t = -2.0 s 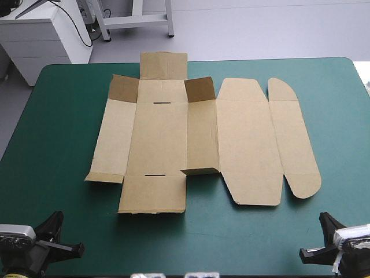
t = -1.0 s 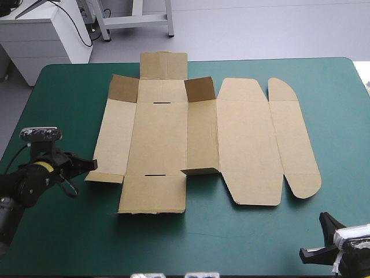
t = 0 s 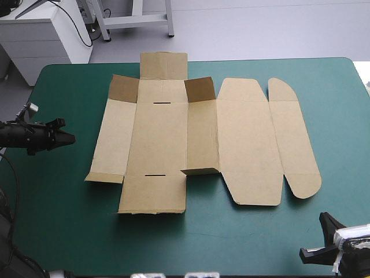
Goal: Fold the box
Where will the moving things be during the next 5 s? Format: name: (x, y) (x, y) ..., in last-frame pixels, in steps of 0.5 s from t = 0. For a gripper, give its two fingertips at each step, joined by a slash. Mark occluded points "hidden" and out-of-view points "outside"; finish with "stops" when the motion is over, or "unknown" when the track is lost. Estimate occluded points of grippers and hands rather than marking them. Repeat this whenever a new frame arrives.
brown cardboard box: (205, 137) (205, 137) (206, 137) (206, 137) (208, 137) (191, 152) (174, 166) (159, 179) (170, 177) (181, 176) (188, 175)
left gripper: (75, 138)/(74, 142) (92, 140)/(88, 146) (109, 142)/(103, 151) (121, 144)/(115, 154) (121, 149)/(119, 152) (118, 144)/(116, 145) (114, 140)/(113, 138) (112, 135)/(111, 131) (131, 122)/(130, 118) (149, 109)/(148, 105) (158, 102)/(158, 98)

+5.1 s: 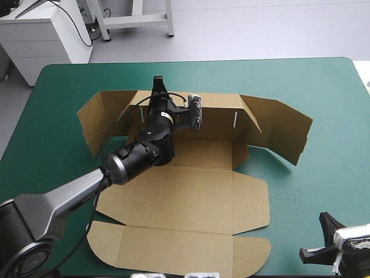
brown cardboard box: (188, 175) (188, 178) (188, 180) (188, 180) (188, 180) (188, 180) (188, 180) (186, 181) (183, 182) (179, 183) (178, 183)
left gripper: (158, 102)/(158, 97) (151, 109)/(151, 104) stops
right gripper: (321, 213)/(326, 213) (321, 213)/(326, 213) (321, 211)/(325, 210) (304, 169)/(307, 167) (287, 127)/(289, 124) (271, 98)/(272, 94) (261, 106)/(262, 103) (257, 116)/(258, 112) (257, 125)/(257, 122) (256, 135)/(257, 132) (256, 138)/(257, 134)

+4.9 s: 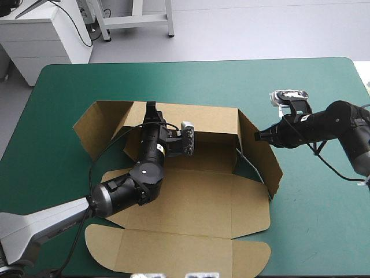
brown cardboard box: (178, 183) (178, 183) (175, 181) (174, 181) (170, 181) (170, 181) (170, 181) (170, 181) (171, 180) (175, 177) (173, 177)
left gripper: (151, 111)/(151, 106) (149, 109)/(149, 104) (145, 107)/(145, 101) (144, 106)/(144, 100) (142, 104)/(142, 99) stops
right gripper: (256, 138)/(257, 134) (257, 137)/(257, 134) (255, 135)/(256, 132) (250, 128)/(251, 125) (243, 136)/(243, 132) (238, 148)/(238, 144) (231, 159)/(232, 155) (217, 163)/(218, 159) (211, 155)/(214, 153) (215, 147)/(219, 146) (214, 145)/(219, 142)

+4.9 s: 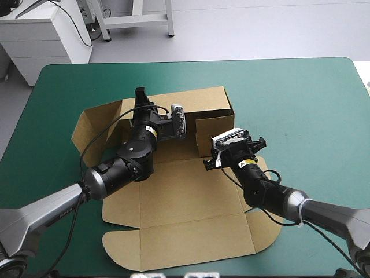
brown cardboard box: (175, 177) (171, 177) (171, 177) (171, 177) (171, 179) (171, 182) (172, 184) (172, 185) (172, 185) (172, 185) (178, 185)
left gripper: (141, 105)/(141, 100) (138, 105)/(138, 100) (138, 105)/(138, 100) (138, 105)/(138, 100) (142, 109)/(143, 96) (151, 117)/(152, 91) (156, 125)/(157, 93) (157, 140)/(157, 121) (154, 156)/(153, 149) (136, 171)/(132, 169) (77, 124)/(76, 121)
right gripper: (213, 146)/(216, 144) (217, 141)/(226, 136) (210, 140)/(218, 136) (206, 133)/(216, 128) (206, 130)/(215, 125) (207, 130)/(215, 126) (208, 130)/(215, 126) (208, 130)/(215, 126) (209, 130)/(214, 126) (209, 130)/(215, 126) (216, 129)/(221, 126)

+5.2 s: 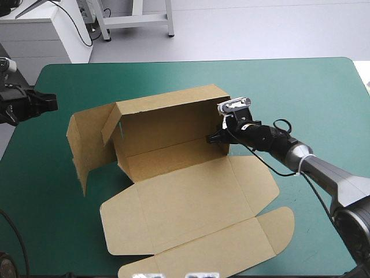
brown cardboard box: (180, 185) (207, 187) (200, 168) (201, 164) (202, 161) (203, 158) (200, 156) (201, 151) (202, 149) (203, 150) (205, 154)
right gripper: (219, 129)/(224, 126) (244, 128)/(249, 127) (242, 123)/(247, 122) (240, 122)/(253, 121) (237, 122)/(258, 121) (236, 124)/(260, 124) (242, 127)/(253, 126) (243, 117)/(250, 117) (243, 114)/(249, 114) (242, 114)/(252, 113) (236, 112)/(264, 110)

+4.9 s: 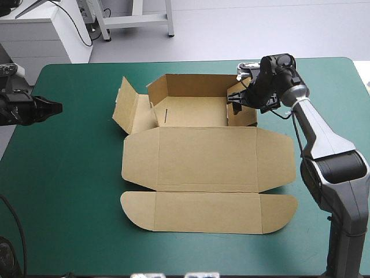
brown cardboard box: (205, 154) (205, 154) (205, 154) (205, 154) (209, 152) (217, 137) (195, 130) (207, 120) (214, 120) (218, 123) (223, 126)
left gripper: (62, 110)/(62, 106) (62, 110)/(62, 106) (62, 109)/(62, 105) (62, 109)/(62, 105) (64, 108)/(64, 104) (68, 108)/(68, 104) (73, 110)/(73, 106) (115, 104)/(115, 100) (136, 91)/(136, 87) (143, 86)/(143, 81) (148, 83)/(147, 77)
right gripper: (236, 114)/(263, 112) (239, 101)/(268, 100) (240, 114)/(268, 114) (246, 120)/(258, 119) (252, 115)/(258, 114) (262, 94)/(267, 92) (259, 84)/(263, 82) (255, 78)/(260, 76) (253, 79)/(258, 77) (254, 81)/(260, 79) (256, 82)/(262, 80)

